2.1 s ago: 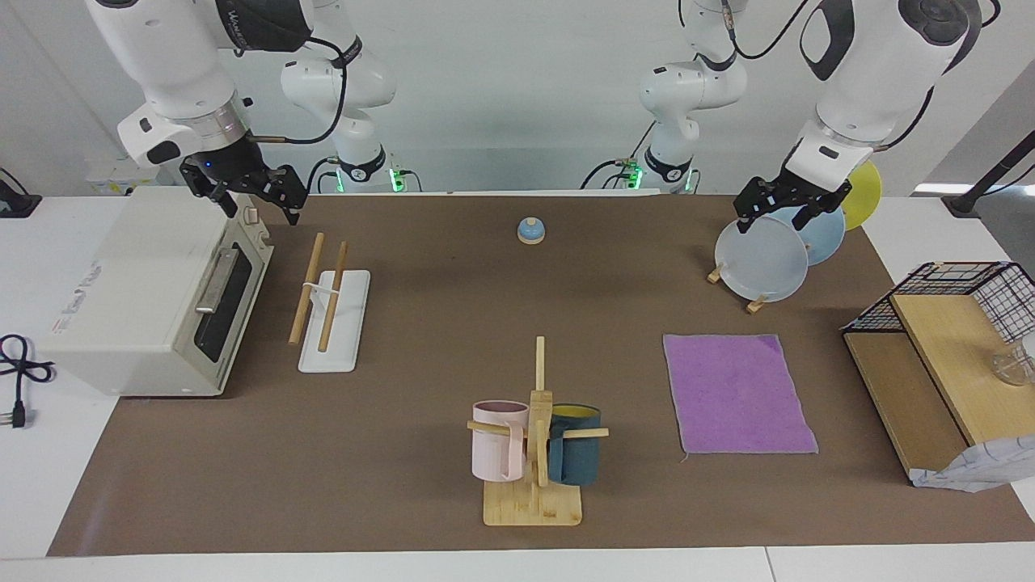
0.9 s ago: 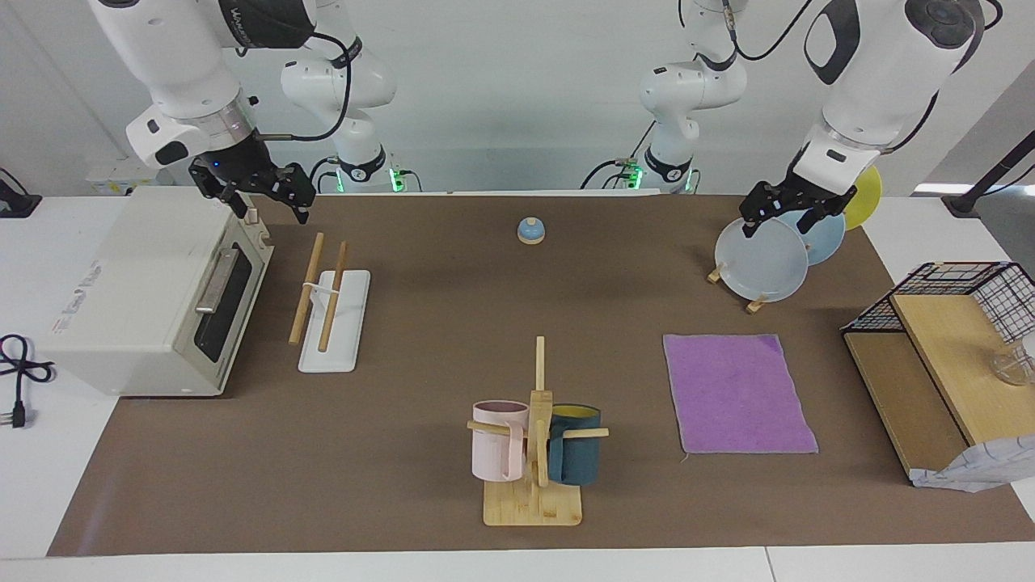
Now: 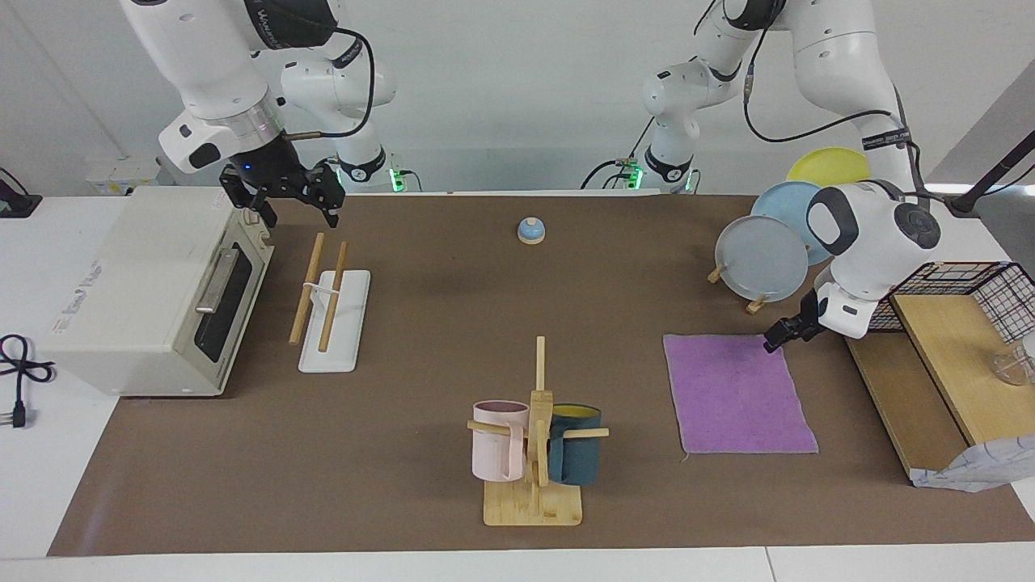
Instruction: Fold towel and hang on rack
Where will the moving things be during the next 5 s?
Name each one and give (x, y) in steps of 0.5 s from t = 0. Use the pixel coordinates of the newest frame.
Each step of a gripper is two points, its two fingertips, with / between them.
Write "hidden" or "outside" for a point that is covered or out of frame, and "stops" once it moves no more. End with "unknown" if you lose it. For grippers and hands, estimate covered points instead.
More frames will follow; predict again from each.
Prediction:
purple and grey towel: (737, 393) (737, 393) (737, 393) (736, 393) (728, 391) (696, 386) stops
robot's left gripper: (771, 352)/(804, 340) (767, 356)/(794, 346) (770, 353)/(784, 347) (773, 349)/(774, 349) (752, 335)/(753, 335) (658, 338)/(659, 338) (653, 346)/(664, 345) (688, 341)/(725, 334) (677, 347)/(704, 340) (679, 347)/(690, 344) (684, 344)/(684, 344)
robot's right gripper: (277, 223)/(333, 223) (356, 226)/(398, 226) (412, 217)/(441, 224) (457, 224)/(482, 232) (495, 240)/(520, 250) (522, 245)/(544, 256) (522, 246)/(543, 257) (526, 244)/(547, 255) stops

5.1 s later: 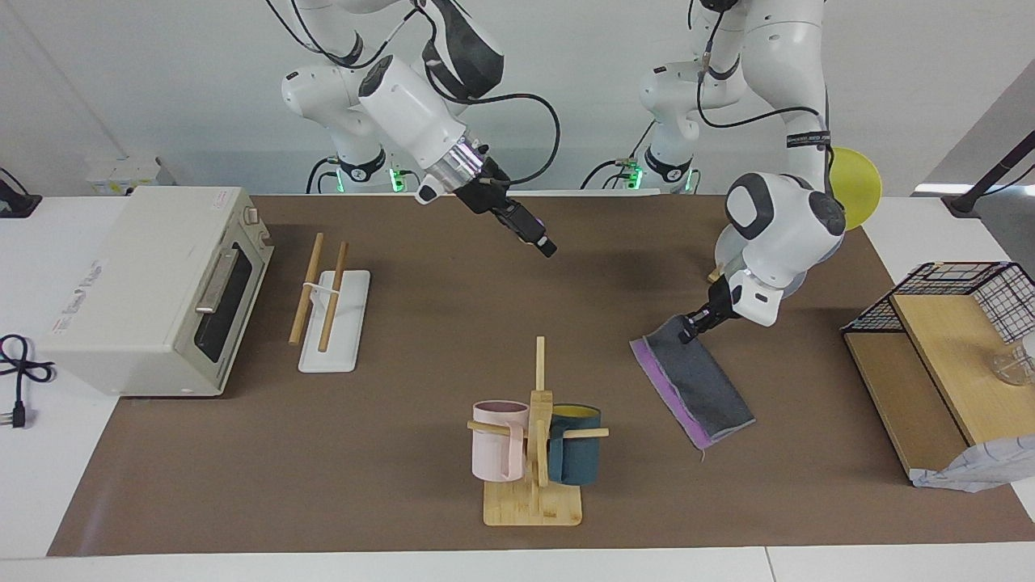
purple and grey towel: (692, 383) (694, 323) (657, 296) (628, 283) (611, 280) (607, 280) (604, 282) (547, 297) (434, 304) (326, 290) (306, 287)
robot's left gripper: (685, 341)/(686, 341) (690, 303)/(690, 303) (656, 267)/(656, 266) (629, 252)/(629, 252) (621, 249)/(621, 249) (621, 249)/(621, 249) (616, 256)/(614, 237) (632, 265)/(639, 231) (683, 274)/(710, 253) (729, 262)/(775, 251) (762, 230)/(812, 223)
robot's right gripper: (531, 240)/(551, 253) (542, 237)/(555, 254) (581, 218)/(584, 240) (611, 239)/(617, 262) (617, 255)/(621, 271) (622, 266)/(622, 266) (613, 270)/(614, 271) (537, 296)/(538, 297) (403, 290)/(404, 291) (313, 271)/(314, 271) (285, 273)/(286, 273)

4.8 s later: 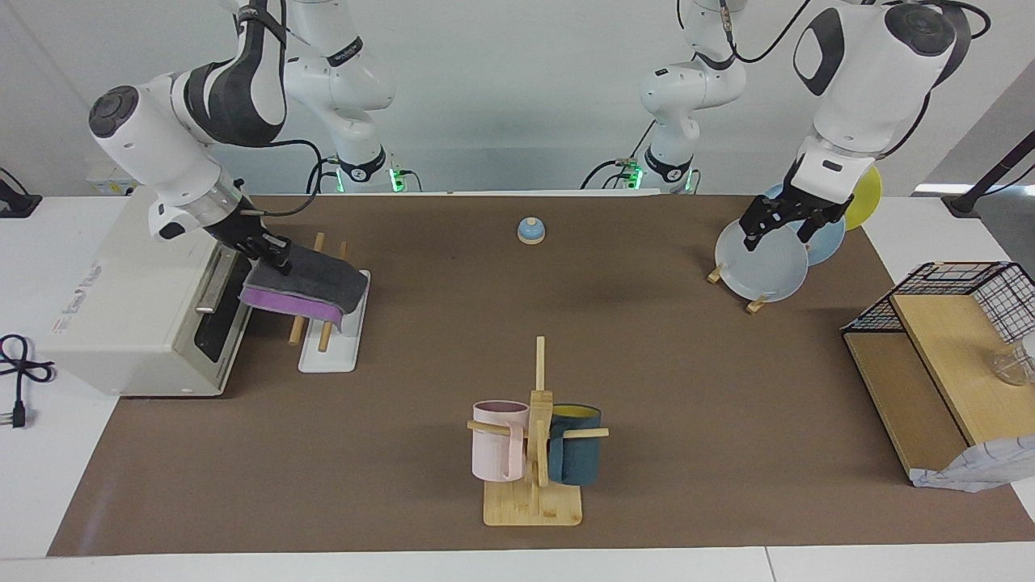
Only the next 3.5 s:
purple and grey towel: (306, 286) (308, 289) (332, 293) stops
robot's right gripper: (284, 271)/(285, 271) (284, 272)/(291, 273) (247, 267)/(287, 269) (214, 241)/(265, 241) (196, 218)/(255, 218) (205, 230)/(263, 231) stops

